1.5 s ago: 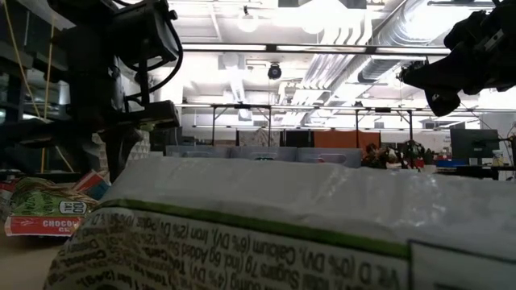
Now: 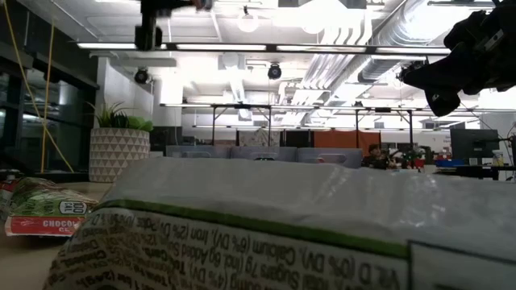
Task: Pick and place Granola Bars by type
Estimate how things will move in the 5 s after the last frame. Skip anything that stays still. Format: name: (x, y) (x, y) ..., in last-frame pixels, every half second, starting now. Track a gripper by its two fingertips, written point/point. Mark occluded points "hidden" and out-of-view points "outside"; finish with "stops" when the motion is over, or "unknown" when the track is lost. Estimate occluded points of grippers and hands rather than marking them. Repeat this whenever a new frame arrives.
red and teal granola bar: (198, 2) hidden hidden (200, 60) (204, 119) (204, 146) hidden hidden hidden hidden hidden
robot's left gripper: outside outside outside (203, 76)/(208, 75) (207, 125)/(212, 125) (207, 156)/(212, 157) (203, 159)/(216, 160) (212, 125)/(227, 123) (208, 39)/(215, 25) outside outside

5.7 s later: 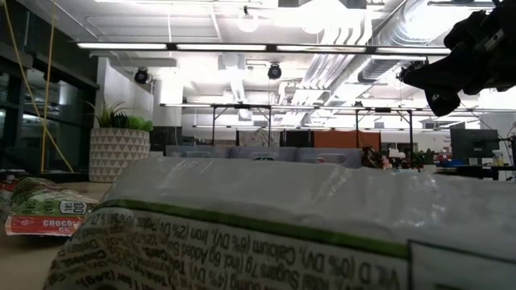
green and red chocolate chip granola bar: (47, 208) (47, 208) (47, 208) (47, 208) (40, 210) (57, 189) hidden hidden hidden hidden hidden
robot's left gripper: outside (104, 86)/(14, 63) (71, 171)/outside (63, 219)/outside (61, 221)/outside (68, 214)/(40, 219) (105, 54)/(86, 47) outside outside outside (214, 31)/(218, 26)

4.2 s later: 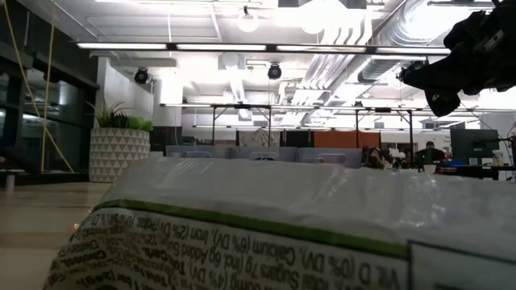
green and red chocolate chip granola bar: hidden hidden (199, 97) (200, 119) (201, 143) hidden hidden hidden hidden hidden hidden
robot's left gripper: outside outside (205, 73)/(210, 70) (205, 133)/(211, 132) (205, 143)/(216, 140) (206, 136)/(220, 132) (215, 86)/(225, 75) (223, 34)/(223, 17) (216, 33)/(210, 21) (227, 46)/(216, 33) (227, 95)/(211, 89)

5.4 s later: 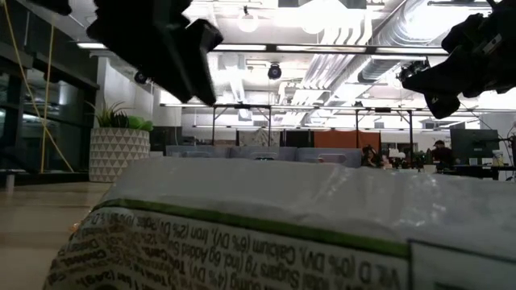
dark-wrapped granola bar: hidden hidden hidden hidden hidden hidden hidden hidden (272, 3) (268, 8) (262, 56)
robot's left gripper: (216, 104)/(193, 100) (219, 149)/(196, 153) (222, 149)/(200, 152) (219, 181)/(196, 189) (218, 183)/(197, 192) (220, 210)/(205, 221) (212, 216)/(206, 219) (237, 111)/(236, 111) outside (276, 25)/(281, 24) (263, 104)/(267, 102)

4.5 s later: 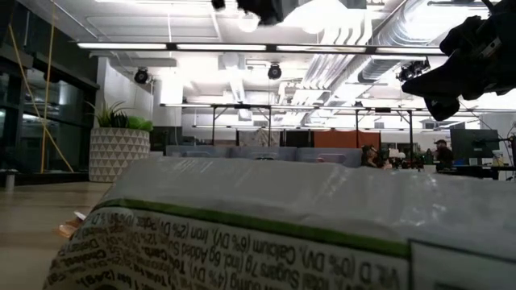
dark-wrapped granola bar: (268, 8) (262, 56) (256, 103) (252, 141) hidden hidden hidden hidden hidden hidden hidden
robot's left gripper: (276, 25)/(281, 24) (263, 104)/(267, 102) (261, 146)/(266, 144) (253, 149)/(260, 148) (260, 148)/(270, 145) (287, 115)/(295, 110) (284, 38)/(289, 28) outside outside outside outside

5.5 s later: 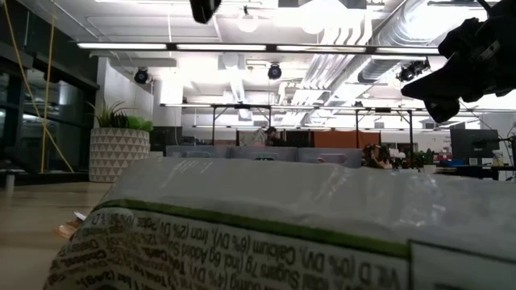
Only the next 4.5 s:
robot's left gripper: outside outside outside outside outside outside outside outside outside (279, 24)/outside

